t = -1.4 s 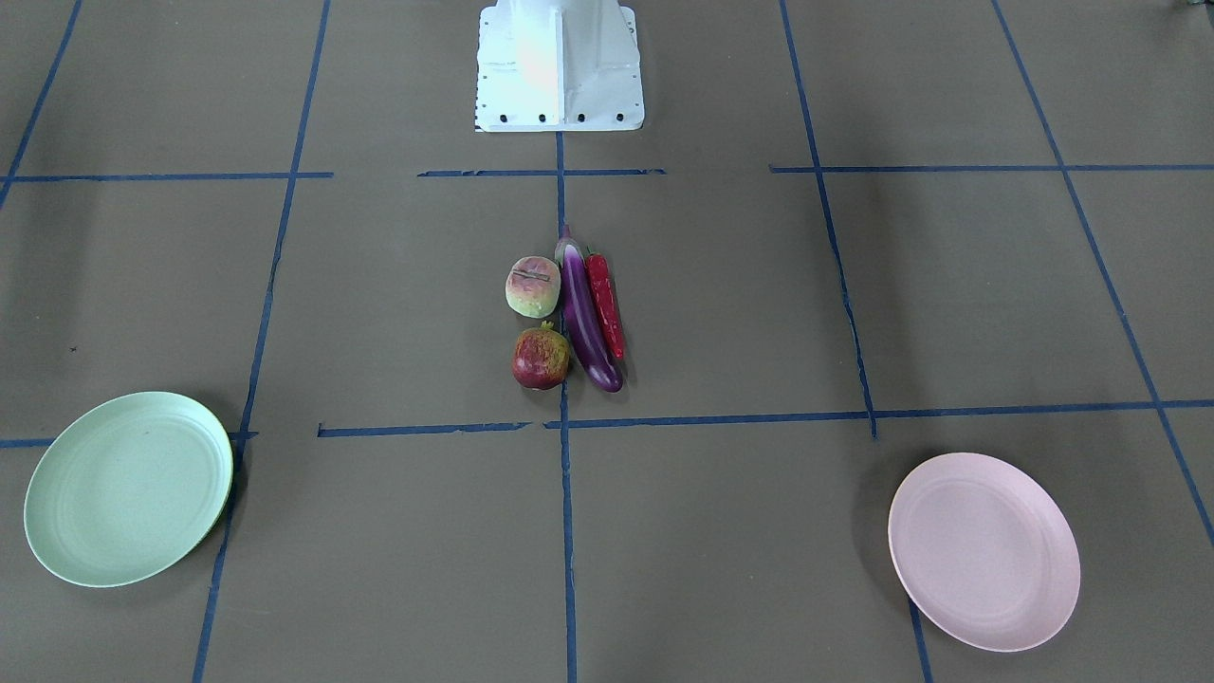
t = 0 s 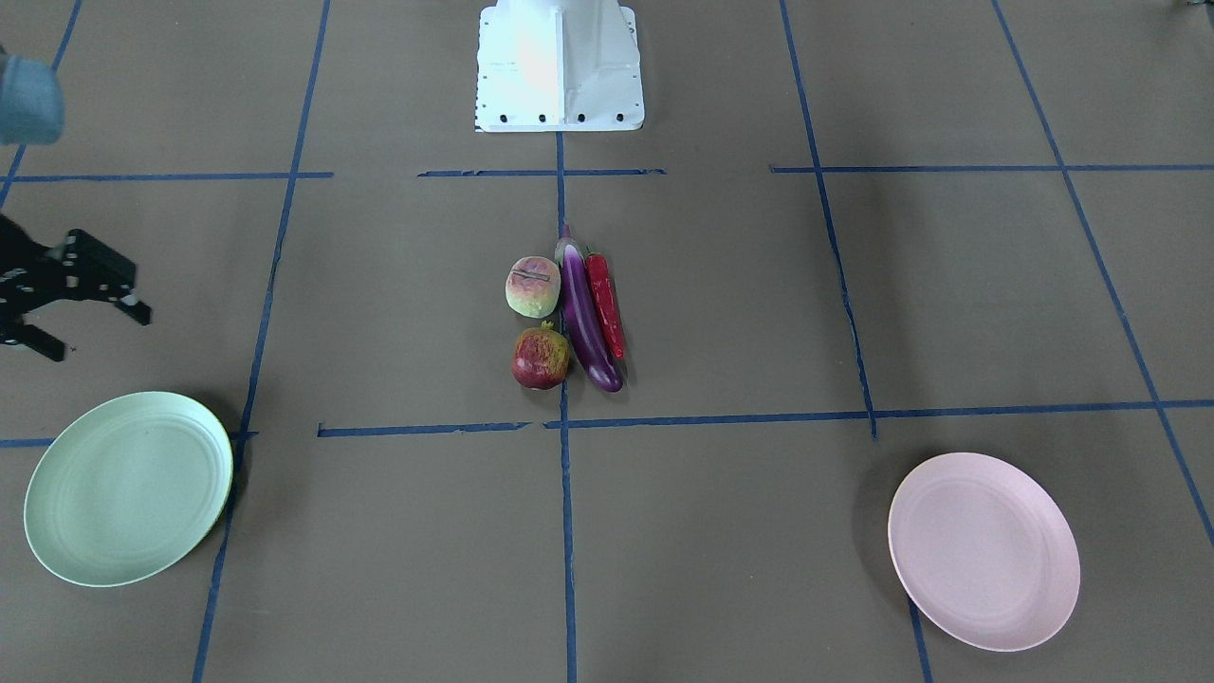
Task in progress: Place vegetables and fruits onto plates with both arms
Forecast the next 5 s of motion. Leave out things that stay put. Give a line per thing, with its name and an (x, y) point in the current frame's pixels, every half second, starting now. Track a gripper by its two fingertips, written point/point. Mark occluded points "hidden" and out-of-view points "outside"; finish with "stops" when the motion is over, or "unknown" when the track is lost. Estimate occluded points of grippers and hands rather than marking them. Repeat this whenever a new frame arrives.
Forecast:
red pomegranate: (541, 357) (541, 357) (541, 357) (540, 359) (537, 363) (535, 368) (382, 403) (216, 440) (116, 461) stops
robot's right gripper: (145, 320)/(64, 353) (423, 311)/(348, 334) (551, 336)/(475, 347) (583, 362)/(511, 367) (572, 361)/(506, 365) (564, 368)/(508, 371) (416, 418)/(352, 432) (183, 450)/(117, 476) (153, 445)/(77, 474) (201, 427)/(118, 455) (410, 353)/(332, 365)

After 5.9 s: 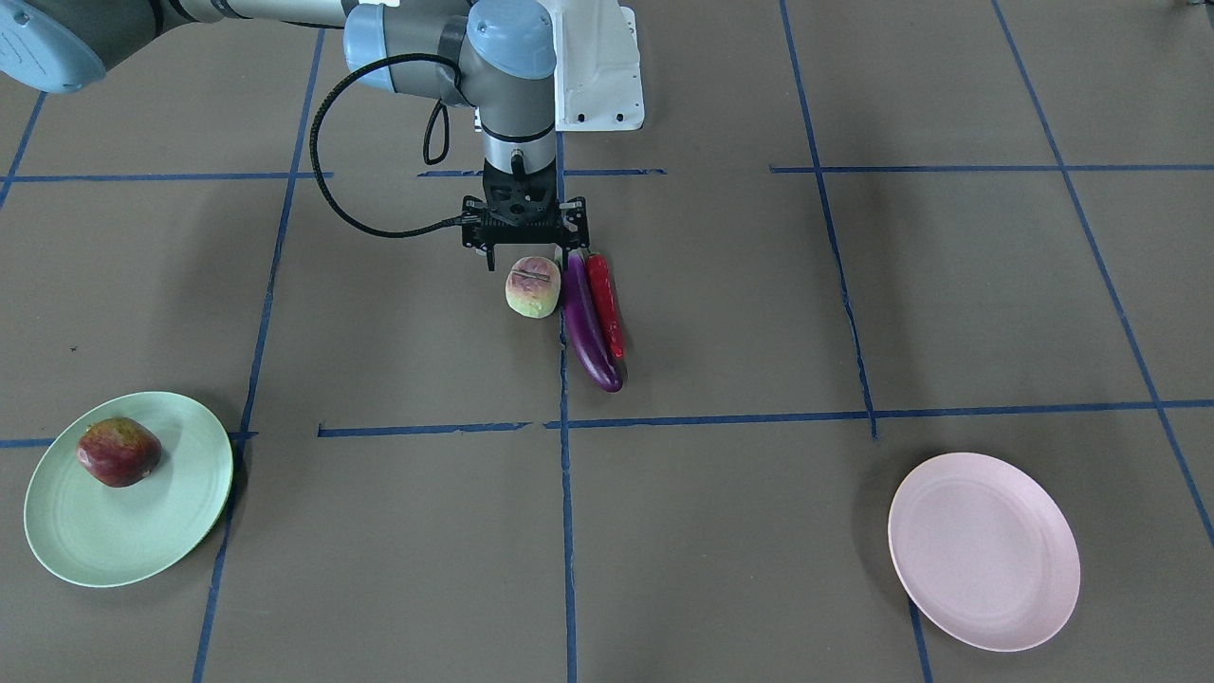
pale pink peach: (533, 286) (535, 288) (536, 289) (512, 312) (414, 375) (228, 472) (162, 510) (162, 516) (163, 521) stops
robot's left gripper: outside outside outside outside outside outside outside outside outside (1193, 316)/(1116, 297) (924, 336)/(854, 320)
robot's right gripper: (563, 269)/(496, 269) (558, 280)/(493, 278) (567, 287)/(503, 287) (558, 295)/(509, 296) (445, 373)/(386, 379) (233, 473)/(165, 492) (164, 503)/(96, 527) (73, 509)/outside outside outside outside

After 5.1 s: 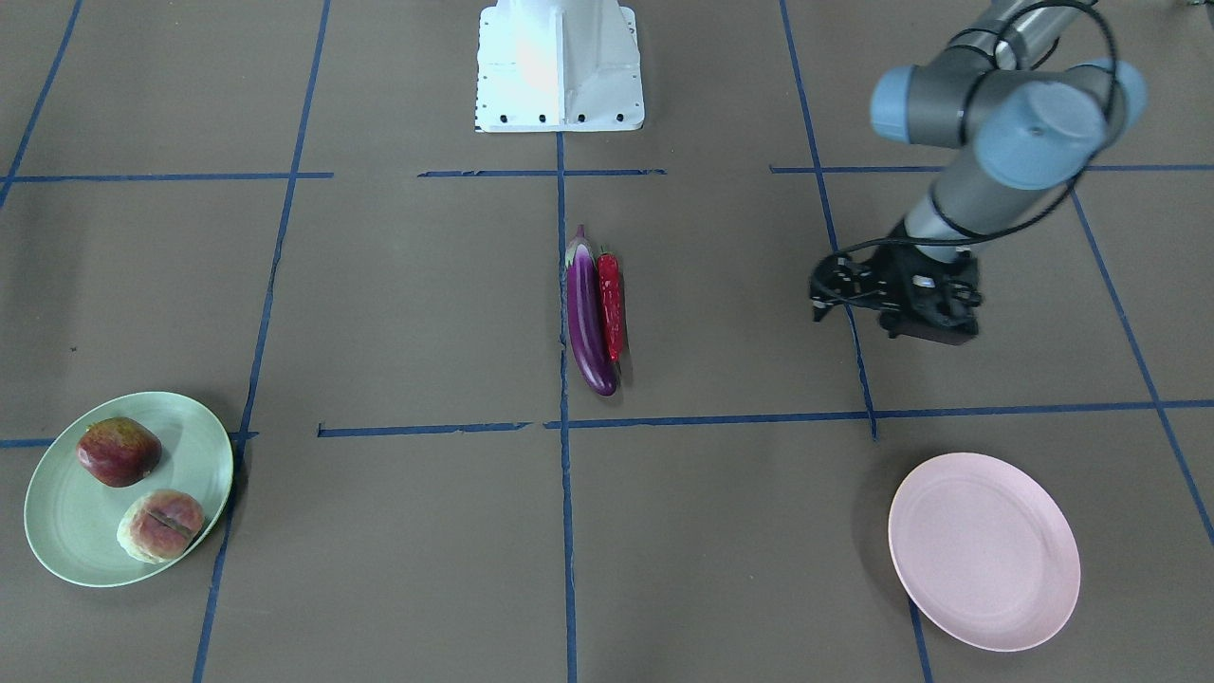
purple eggplant: (586, 317) (586, 317) (586, 317) (610, 336) (662, 378) (735, 426) (885, 498) (998, 555) (984, 558) stops
robot's left gripper: (886, 332)/(817, 317) (702, 290)/(635, 291) (612, 297)/(549, 306) (599, 307)/(558, 314) (592, 322)/(571, 325) (751, 411)/(728, 417) (981, 521)/(957, 525) (1015, 543)/(969, 546) (988, 489)/(909, 493) (783, 371)/(715, 379) (679, 313)/(617, 322)

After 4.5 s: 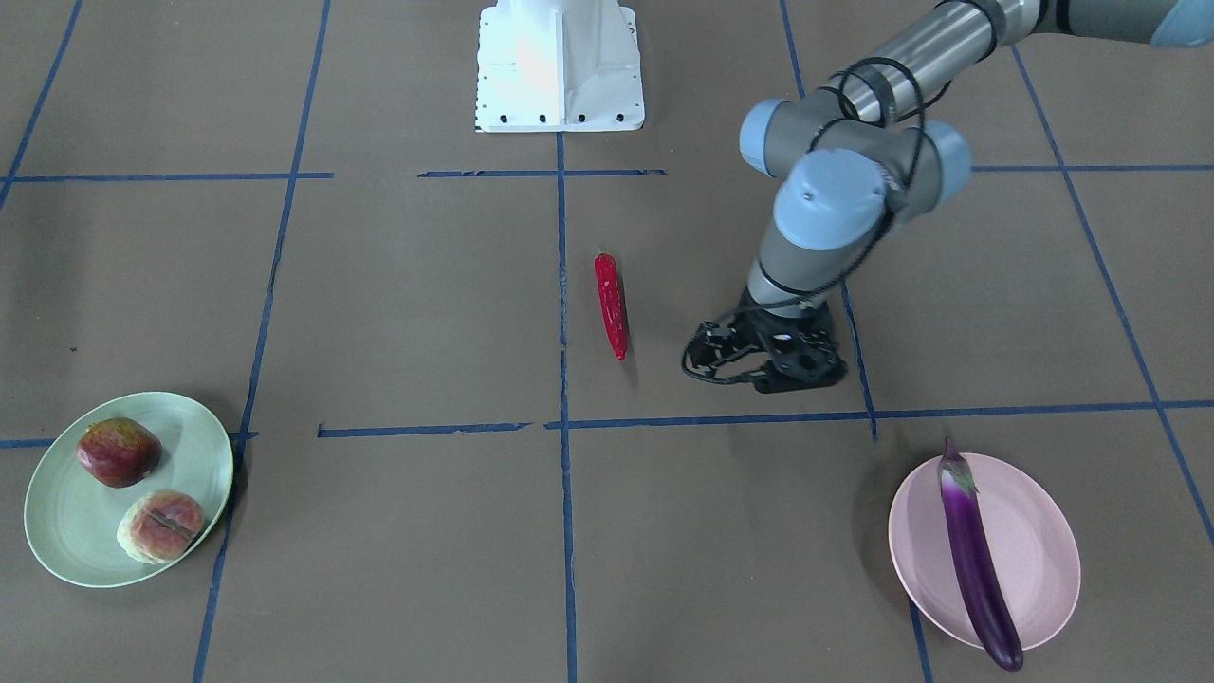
red chili pepper: (611, 305) (611, 305) (611, 305) (622, 311) (684, 344) (806, 412) (947, 491) (1050, 555) (1030, 570) stops
robot's left gripper: (779, 369)/(711, 377) (678, 312)/(616, 321) (643, 283)/(585, 289) (624, 276)/(586, 279) (662, 300)/(643, 304) (856, 411)/(835, 418) (1016, 482)/(991, 486) (1066, 488)/(996, 491) (1190, 474)/(1107, 462) outside outside

